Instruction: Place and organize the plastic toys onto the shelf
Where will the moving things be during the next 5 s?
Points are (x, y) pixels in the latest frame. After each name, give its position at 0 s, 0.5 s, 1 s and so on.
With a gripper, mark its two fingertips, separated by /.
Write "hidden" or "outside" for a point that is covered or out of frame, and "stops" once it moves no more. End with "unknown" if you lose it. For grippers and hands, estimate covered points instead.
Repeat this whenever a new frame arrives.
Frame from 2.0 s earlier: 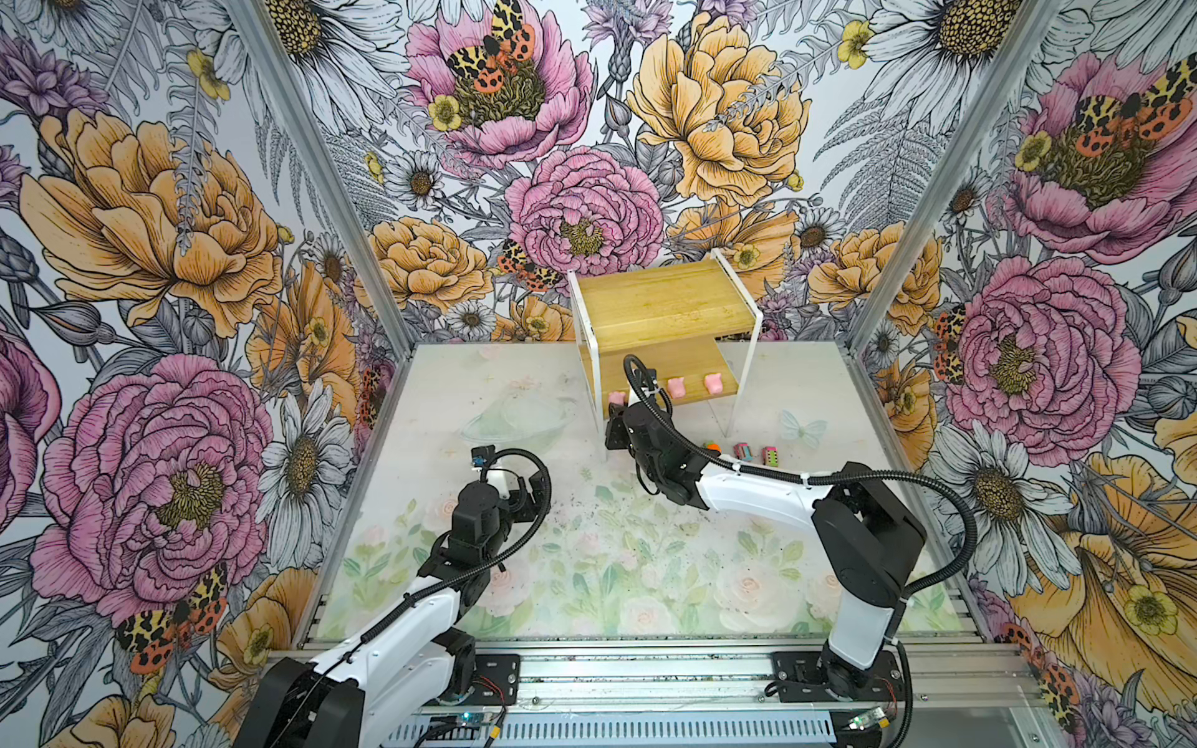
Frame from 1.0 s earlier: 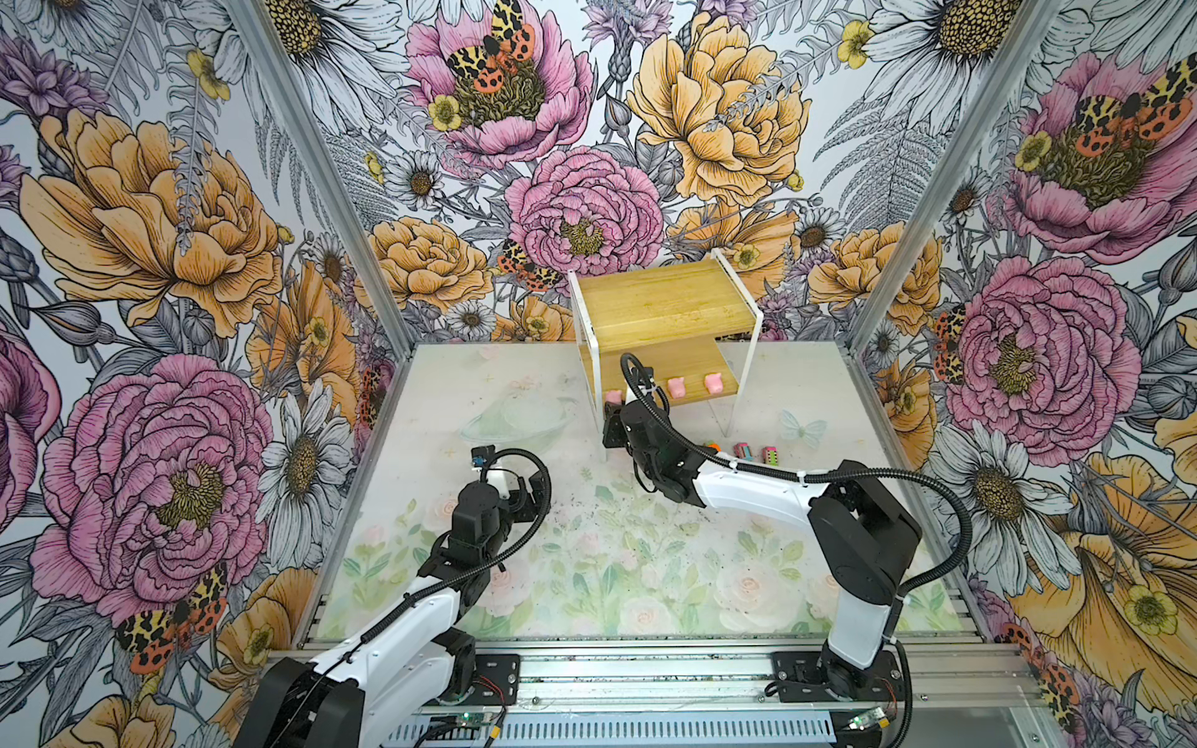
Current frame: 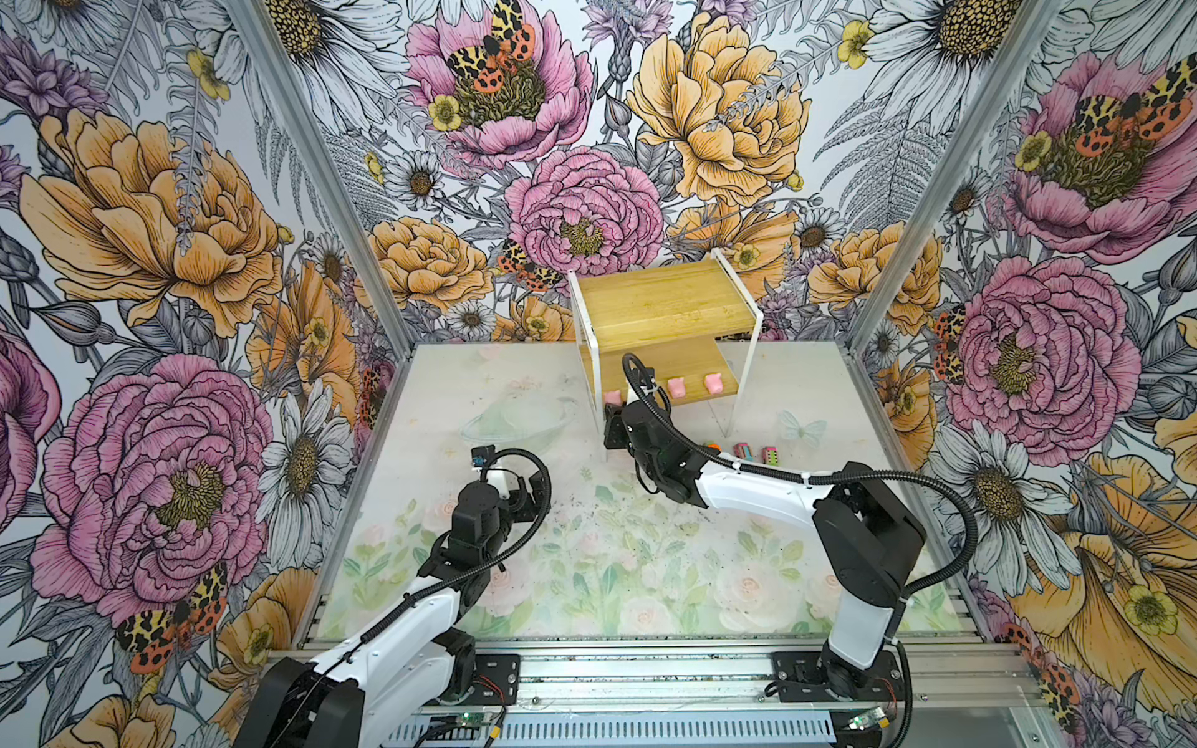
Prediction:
robot's left gripper: (500, 474)/(546, 471) (500, 475)/(546, 471) (501, 478)/(547, 474) (525, 473)/(569, 474) (561, 463)/(602, 472) (569, 469)/(610, 479) stops
robot's right gripper: (608, 406)/(624, 406) (606, 408)/(626, 408) (608, 449)/(631, 446) (746, 440)/(771, 445) (777, 463)/(801, 473) (768, 455)/(790, 462) (764, 450)/(785, 456) (756, 452)/(776, 457) stops

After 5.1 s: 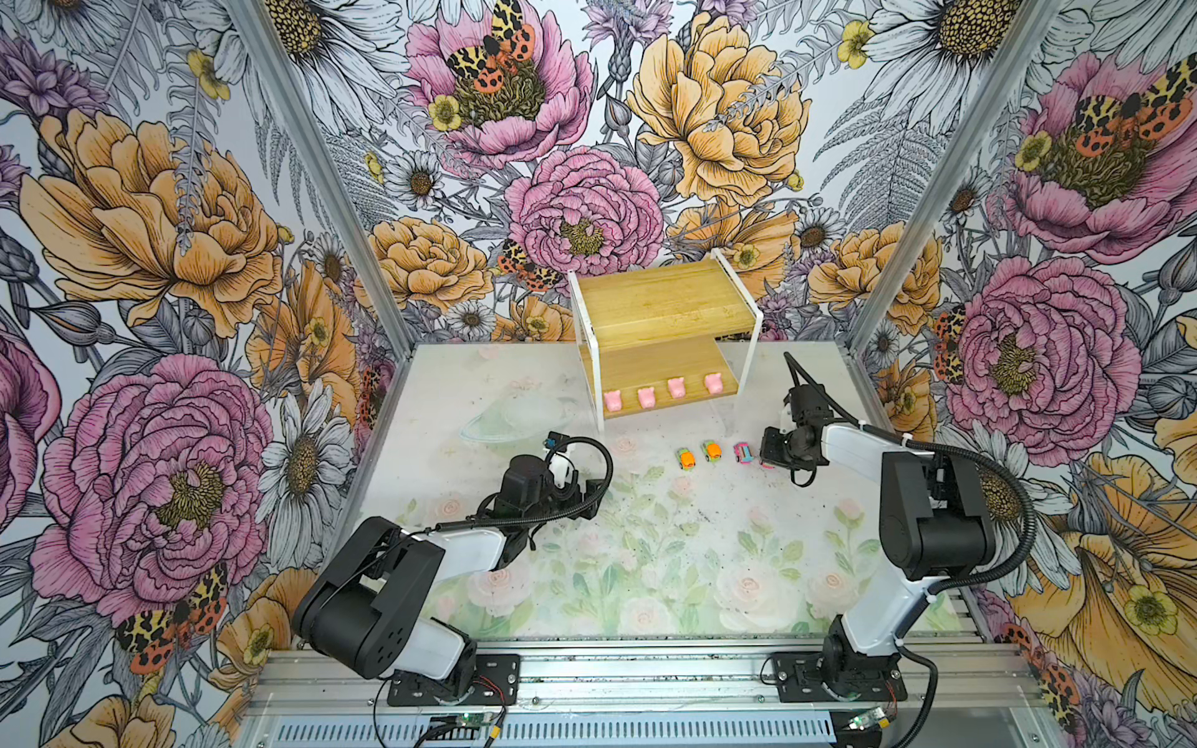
pink and green toy car: (769, 454) (798, 397) (803, 322) (754, 302) (717, 296) hidden hidden (716, 299) stops
robot's right gripper: (761, 453)/(772, 456) (791, 400)/(803, 403) (789, 291)/(802, 291) (723, 276)/(735, 274) (712, 297)/(724, 295) (715, 298)/(728, 296) (713, 299)/(728, 297) (710, 300)/(729, 297) (724, 315)/(754, 310) (749, 442)/(778, 442) (735, 458)/(761, 464)

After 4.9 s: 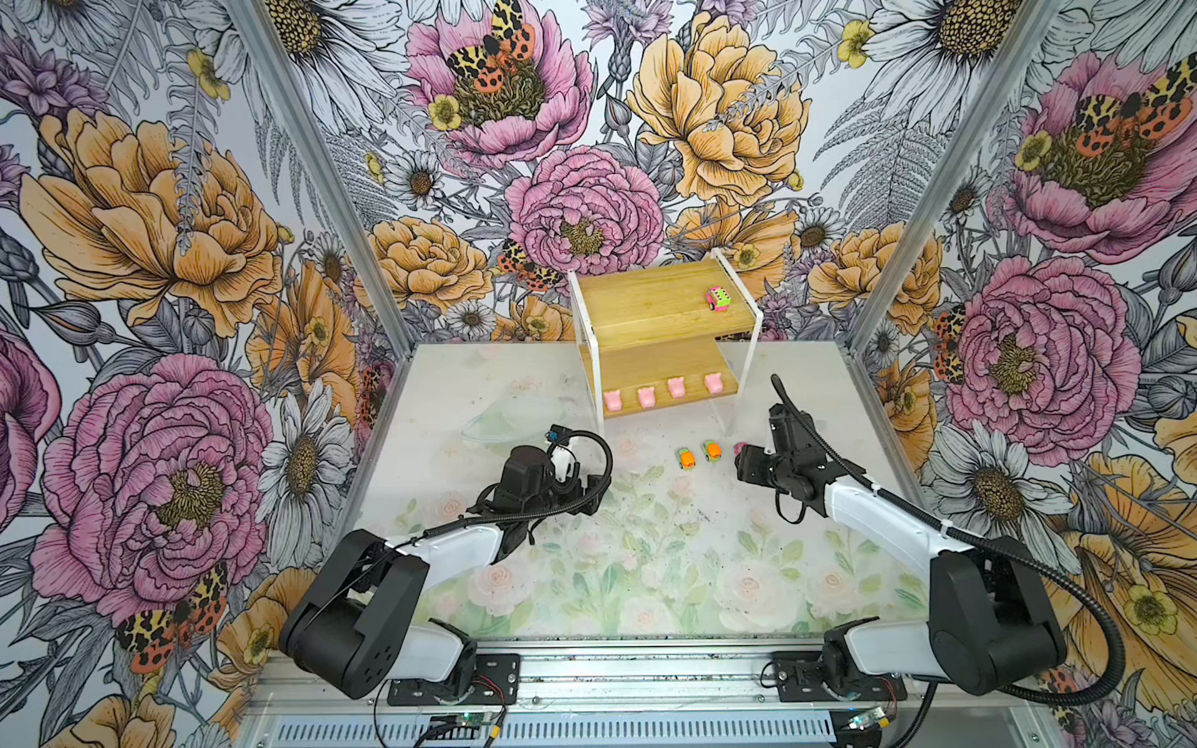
pink and blue toy car: (742, 451) (742, 451) hidden (742, 451) (744, 450) (751, 440) (761, 382) (748, 324) (707, 303) (674, 288) (675, 297)
robot's right gripper: (736, 461)/(763, 466) (734, 454)/(758, 462) (731, 453)/(754, 461) (732, 452)/(752, 459) (737, 453)/(748, 457) (741, 448)/(752, 452) (766, 410)/(778, 413) (728, 316)/(740, 316) (669, 299)/(681, 298) (673, 296)/(686, 296) (673, 309)/(686, 309)

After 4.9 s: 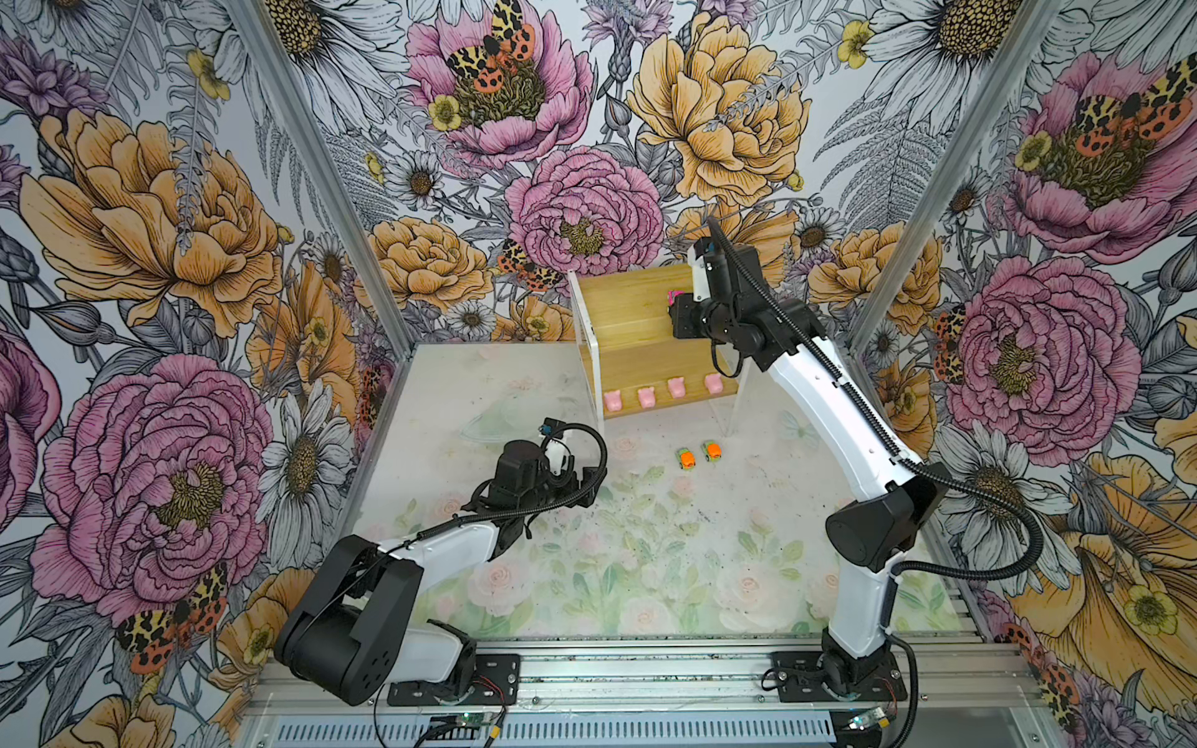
robot's right gripper: (673, 310)/(686, 309) (671, 310)/(686, 309) (671, 309)/(687, 308) (674, 319)/(696, 317) (716, 441)/(745, 437) (716, 464)/(742, 465) (706, 461)/(729, 462) (704, 457)/(727, 458) (704, 455)/(727, 456) (702, 448)/(725, 449) (708, 446)/(718, 446)

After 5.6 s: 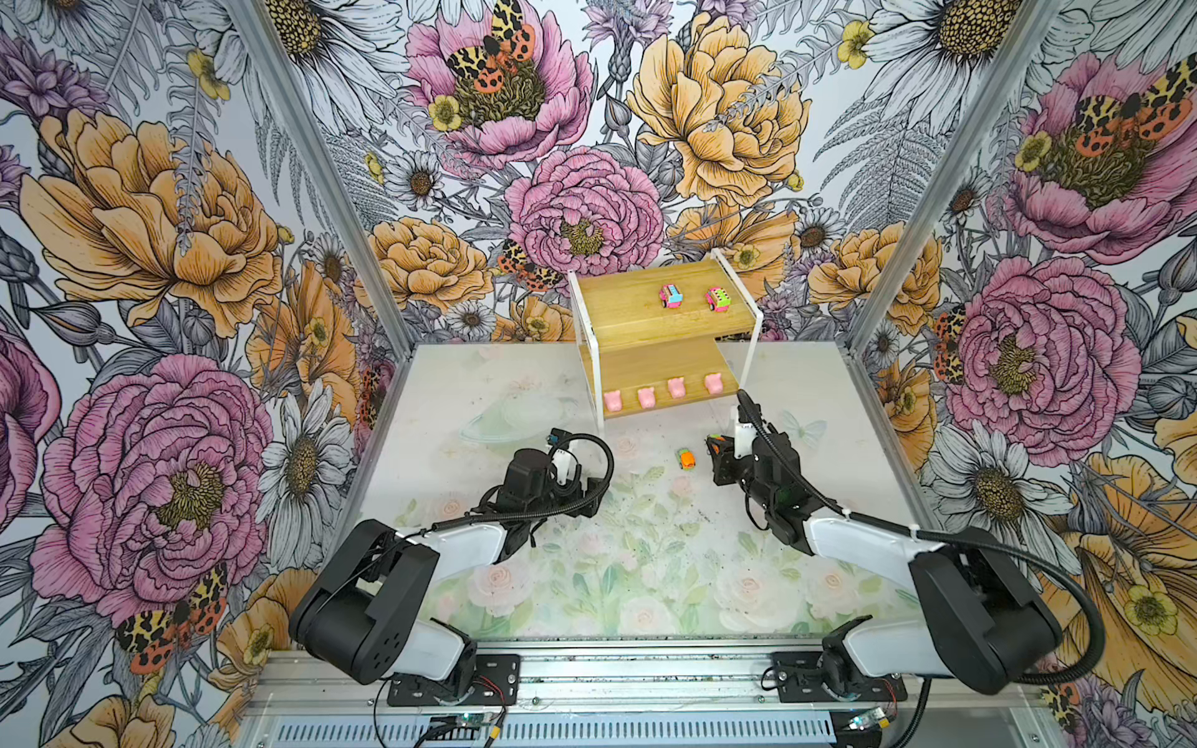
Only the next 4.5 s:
orange and green toy truck: (718, 445) (716, 361) (653, 312) hidden hidden hidden hidden hidden (643, 312) (643, 312)
robot's right gripper: (709, 441)/(720, 440) (707, 355)/(719, 353) (646, 308)/(659, 306) (636, 295)/(650, 294) (632, 305)/(645, 303) (634, 304)/(647, 303) (636, 306)/(650, 304) (633, 306)/(652, 304) (629, 316)/(658, 312) (700, 410)/(732, 401)

